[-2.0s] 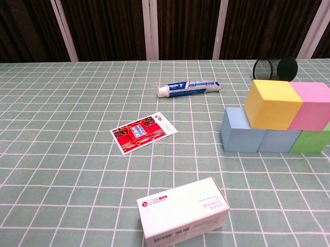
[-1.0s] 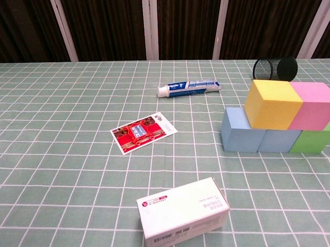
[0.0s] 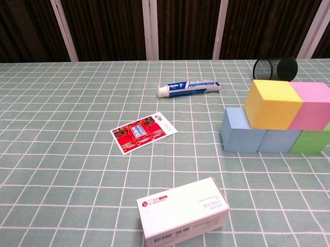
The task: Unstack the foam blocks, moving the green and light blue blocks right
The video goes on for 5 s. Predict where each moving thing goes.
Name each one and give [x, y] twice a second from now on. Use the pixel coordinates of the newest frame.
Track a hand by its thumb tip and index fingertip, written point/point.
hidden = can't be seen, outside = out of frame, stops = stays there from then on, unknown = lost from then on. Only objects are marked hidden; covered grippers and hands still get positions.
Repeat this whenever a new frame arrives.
green foam block: [306, 131] [306, 131] [306, 128] [311, 114] [326, 98] [329, 94] [329, 113] stops
pink foam block: [308, 106] [308, 106] [307, 102] [300, 88] [284, 102] [287, 110] stops
yellow foam block: [272, 104] [272, 104] [270, 104] [263, 102] stops
light blue foam block: [274, 131] [274, 131] [272, 130] [267, 128] stops
light blue foam block: [242, 130] [242, 130] [241, 130] [236, 128] stops
five-fingered robot hand: outside [323, 140]/[324, 112] [315, 137]/[307, 112] [311, 125]/[305, 101] outside outside outside outside outside outside [316, 147]/[299, 115]

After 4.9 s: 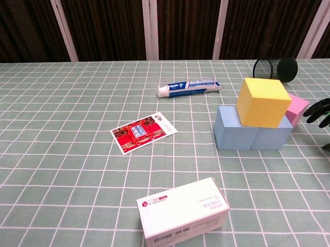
pink foam block: [287, 110] [277, 104] [268, 97] [264, 93] [259, 93] [257, 93] [256, 92] [260, 91] stops
yellow foam block: [263, 102] [257, 100] [255, 99] [254, 99] [253, 98] [251, 99] [244, 97] [240, 91] [301, 119] [329, 146] [329, 147]
light blue foam block: [267, 128] [262, 125] [259, 122] [259, 122] [257, 122] [256, 122] [255, 122] [274, 93] [317, 72] [328, 77] [300, 77]
light blue foam block: [236, 128] [232, 129] [230, 129] [230, 129] [230, 129] [228, 128] [225, 129] stops
five-fingered robot hand: [323, 148]/[304, 115] [289, 144]/[280, 116] [278, 129]/[273, 101] [276, 124]/[273, 101] [258, 126]/[260, 99] [257, 131]/[256, 104] [254, 132]/[255, 104] [270, 103]/[272, 76] [315, 80]/[316, 54] outside [298, 89]/[299, 60]

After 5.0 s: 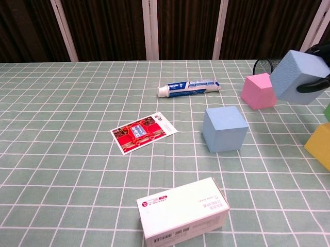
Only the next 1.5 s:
light blue foam block: [300, 77] [294, 95] [289, 114] [290, 117]
five-fingered robot hand: [298, 89]/[299, 60] [293, 105]/[291, 77] [303, 113]/[290, 72] outside

